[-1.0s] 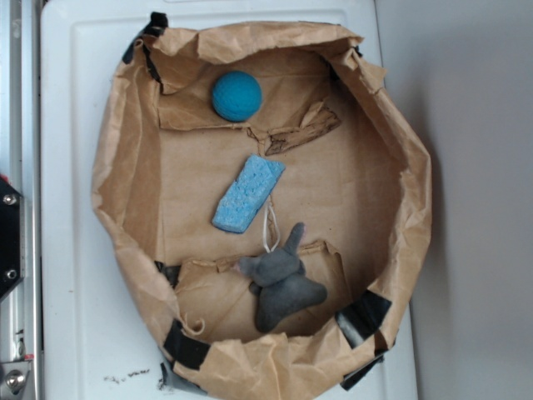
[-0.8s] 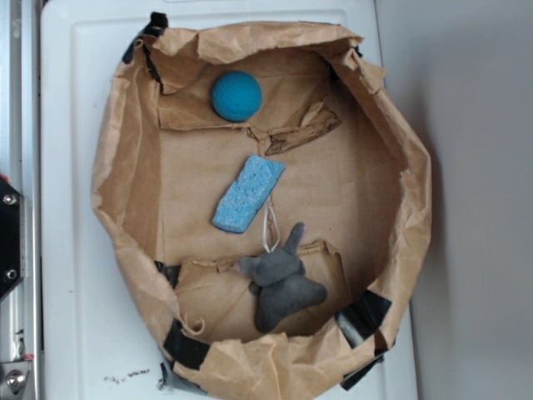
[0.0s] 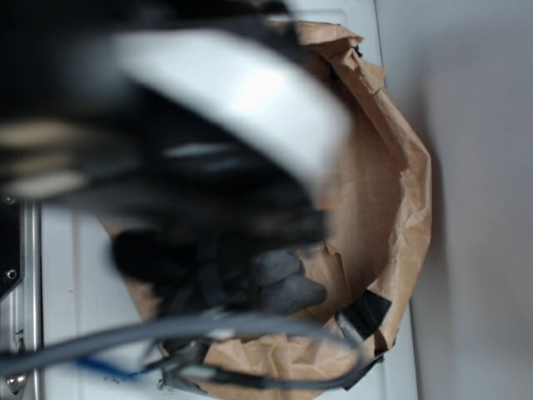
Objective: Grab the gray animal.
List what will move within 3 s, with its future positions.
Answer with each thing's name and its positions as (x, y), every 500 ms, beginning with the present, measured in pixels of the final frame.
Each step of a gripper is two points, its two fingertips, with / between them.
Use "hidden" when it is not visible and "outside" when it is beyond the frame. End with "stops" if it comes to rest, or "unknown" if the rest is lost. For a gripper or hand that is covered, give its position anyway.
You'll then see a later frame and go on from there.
black robot gripper: (237, 162)/(221, 238) (300, 162)/(283, 231) (321, 167)/(304, 233) (312, 206)/(294, 271) (304, 246)/(283, 308) (285, 263)/(273, 298) (274, 246)/(264, 275)

